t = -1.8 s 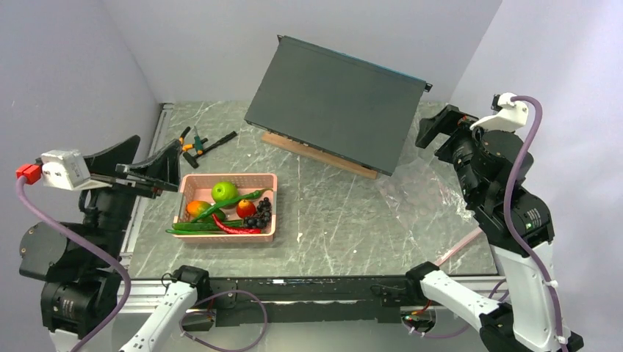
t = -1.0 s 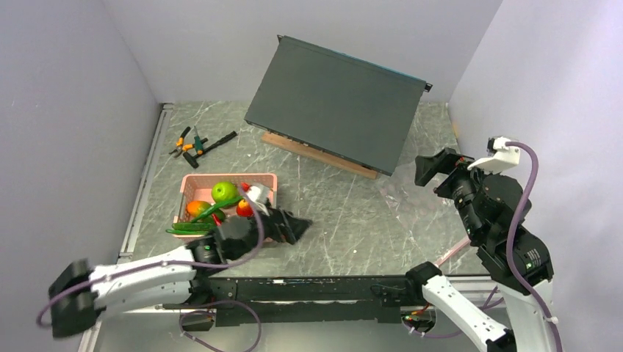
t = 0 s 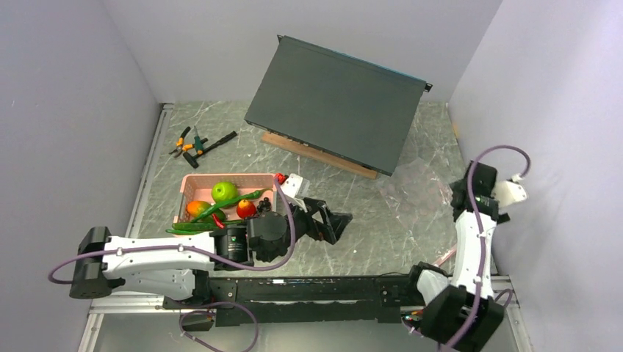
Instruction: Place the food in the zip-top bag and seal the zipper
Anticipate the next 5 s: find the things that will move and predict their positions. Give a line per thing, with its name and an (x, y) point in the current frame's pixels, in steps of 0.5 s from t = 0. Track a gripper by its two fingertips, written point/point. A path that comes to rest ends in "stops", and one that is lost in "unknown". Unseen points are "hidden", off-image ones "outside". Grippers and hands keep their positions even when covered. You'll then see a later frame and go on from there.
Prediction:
clear zip-top bag with pink zipper: (433, 208) (433, 208) (430, 204) (426, 200) (425, 197) (424, 195) (424, 195) (424, 195) (428, 177) (429, 149) (381, 162)
robot's left gripper: (325, 202)/(351, 215) (307, 208)/(329, 226) (300, 211)/(322, 230) (292, 210)/(315, 226) (285, 208)/(309, 223) (283, 206)/(307, 221) (286, 208)/(310, 224) (290, 207)/(314, 225) (290, 206)/(314, 224) (282, 203)/(308, 219) (258, 197)/(287, 207)
robot's right gripper: (464, 193)/(477, 222) (459, 221)/(464, 249) (456, 214)/(463, 237) (454, 219)/(457, 228) (472, 178)/(472, 178) (465, 185)/(471, 198) (462, 209)/(465, 225) (451, 206)/(452, 219) (443, 194)/(443, 194) (452, 144)/(452, 144) (342, 142)/(342, 142)

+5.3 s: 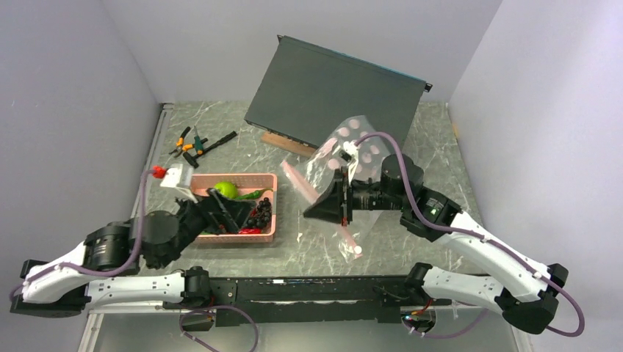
clear zip-top bag with pink zipper: (341, 182) (319, 212) (293, 222) (340, 209) (327, 216) (324, 216) (319, 216) (314, 219) (314, 220) (332, 219) (348, 217)
robot's left gripper: (230, 199)/(255, 202) (215, 197)/(241, 196) (227, 193)/(254, 194) (292, 189)/(319, 192) (315, 186)/(336, 185) (322, 180)/(339, 177) (325, 183)/(325, 183) (316, 186)/(316, 186) (318, 189)/(318, 189) (323, 189)/(336, 190) (287, 193)/(308, 198)
robot's right gripper: (304, 213)/(304, 212) (306, 238)/(306, 237) (325, 196)/(325, 195) (354, 195)/(355, 195) (333, 204)/(333, 204) (327, 203)/(327, 202) (322, 210)/(329, 204) (337, 206)/(353, 198) (340, 204)/(353, 198) (353, 202)/(353, 202) (382, 198)/(382, 198)

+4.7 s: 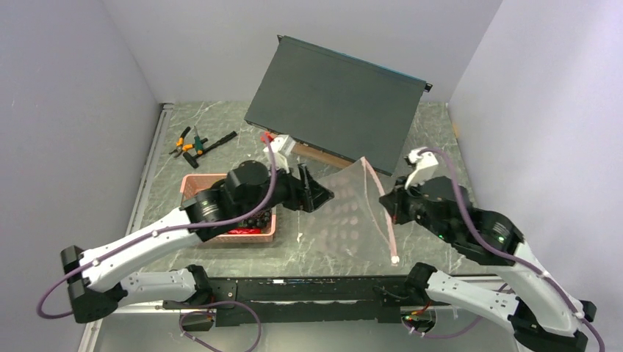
clear zip-top bag with pink zipper: (349, 214) (347, 220) (336, 210) (327, 202) stops
bunch of dark grapes: (260, 215) hidden hidden (260, 215) (261, 215) (262, 215) (255, 204) (250, 196) (250, 204) (251, 223) (249, 223)
robot's left gripper: (313, 188)/(332, 193) (256, 217)/(279, 217) (242, 222)/(264, 218) (241, 214)/(260, 209) (242, 222)/(261, 218) (252, 219)/(254, 219) (249, 199)/(249, 199) (245, 182)/(246, 182) (245, 189)/(245, 189) (238, 202)/(262, 198) (288, 192)/(299, 194)
robot's right gripper: (380, 198)/(381, 198) (336, 213)/(336, 213) (311, 206)/(312, 206) (307, 203)/(307, 203) (309, 203)/(309, 203) (310, 204)/(310, 204) (311, 205)/(311, 205) (305, 200)/(305, 200) (300, 198)/(301, 198) (298, 195)/(298, 195) (299, 192)/(299, 192)

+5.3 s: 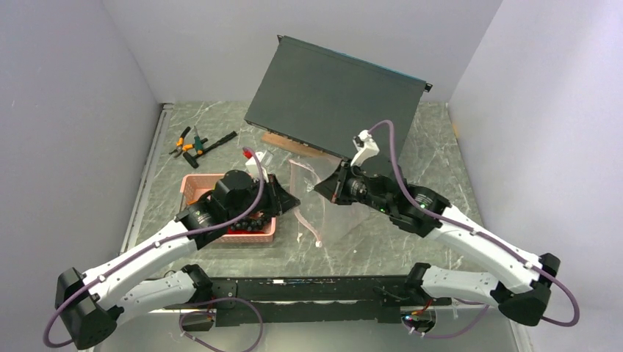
clear zip-top bag with pink zipper: (332, 202) (337, 203) (339, 209) (375, 214) (355, 218) (336, 221) (334, 220) (333, 220) stops
bunch of dark grapes: (249, 223) (249, 223) (249, 223) (249, 223) (249, 223) (249, 223) hidden (252, 222) (254, 220) (252, 216) (254, 209)
robot's left gripper: (298, 201)/(298, 201) (307, 202)/(307, 202) (305, 214)/(305, 214) (346, 214)/(346, 214) (310, 230)/(310, 230) (295, 220)/(310, 223) (259, 214)/(281, 216) (227, 221)/(254, 215) (232, 222)/(254, 217) (242, 212)/(244, 212) (240, 201)/(242, 201)
robot's right gripper: (316, 187)/(316, 187) (361, 188)/(361, 187) (336, 194)/(336, 194) (373, 194)/(373, 194) (333, 212)/(333, 211) (325, 206)/(325, 206) (319, 206)/(319, 206) (320, 207)/(320, 207) (319, 208)/(320, 208) (319, 208)/(319, 208) (312, 209)/(313, 209)

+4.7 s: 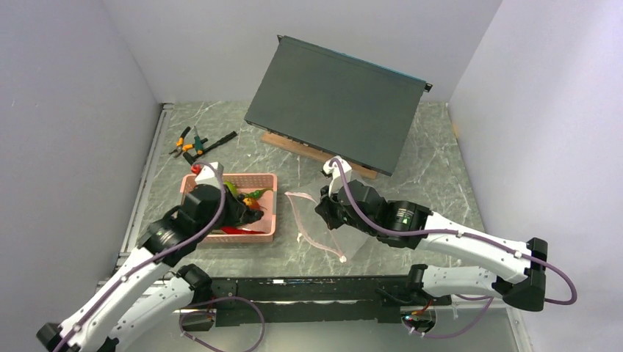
bunch of dark grapes: (246, 214) (262, 205) (276, 213) (286, 218) (291, 222) (335, 225) stops
robot's left gripper: (241, 207)/(243, 207) (246, 198)/(247, 199) (261, 208)/(263, 209) (281, 214)/(281, 214) (285, 217)/(293, 219) (273, 209)/(286, 213) (236, 210)/(257, 208) (227, 209)/(256, 202) (236, 207)/(260, 201) (242, 207)/(257, 204) (232, 197)/(247, 193)
robot's right gripper: (317, 209)/(317, 208) (307, 211)/(307, 211) (301, 210)/(302, 210) (298, 203)/(299, 203) (296, 202)/(297, 202) (300, 203)/(301, 203) (307, 203)/(307, 203) stops

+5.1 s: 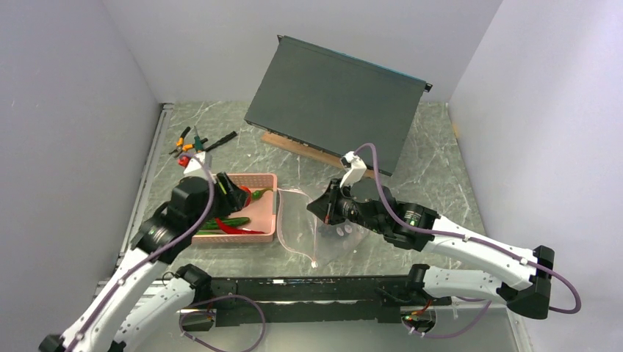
red and yellow fruit: (241, 196) (265, 204) (293, 228) (312, 229) (319, 229) stops
red chili pepper: (237, 229) (237, 229) (237, 229) (237, 229) (237, 229) (237, 229) (237, 229) (238, 227) (239, 225) (237, 219) (234, 213)
robot's left gripper: (232, 197)/(246, 193) (260, 201)/(269, 205) (285, 216)/(296, 224) (280, 212)/(296, 223) (233, 202)/(257, 201) (204, 221)/(233, 212) (205, 223)/(226, 216) (216, 222)/(230, 217) (224, 221)/(226, 220) (221, 213)/(223, 212) (209, 201)/(211, 200)

